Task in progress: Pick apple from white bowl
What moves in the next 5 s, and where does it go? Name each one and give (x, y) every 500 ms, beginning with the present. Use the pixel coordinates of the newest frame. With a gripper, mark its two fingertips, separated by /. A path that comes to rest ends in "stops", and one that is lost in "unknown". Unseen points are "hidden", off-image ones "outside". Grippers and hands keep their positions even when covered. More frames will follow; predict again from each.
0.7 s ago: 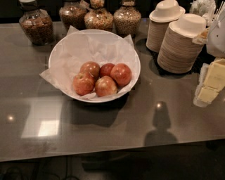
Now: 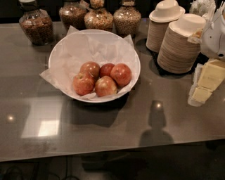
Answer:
robot gripper: (193, 104)/(189, 40) (172, 101)/(169, 39) (162, 98)/(160, 37) (158, 94)/(157, 35) (153, 89)/(154, 33) (146, 83)/(146, 36) (138, 77)/(139, 39) (133, 79)/(132, 45) (127, 81)/(124, 52) (122, 84)/(118, 56) (120, 86)/(116, 59)

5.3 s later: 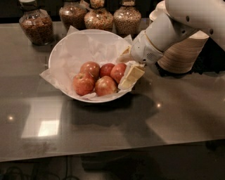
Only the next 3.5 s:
red apple: (121, 75) (121, 75) (121, 75) (121, 75) (122, 73) (122, 68) (121, 62) (120, 52)
robot gripper: (121, 88)/(118, 62) (121, 88)/(118, 64) (121, 88)/(118, 65) (121, 87)/(118, 66) (121, 85)/(118, 65) (121, 81)/(118, 60) (121, 76)/(116, 52) (121, 66)/(115, 40)

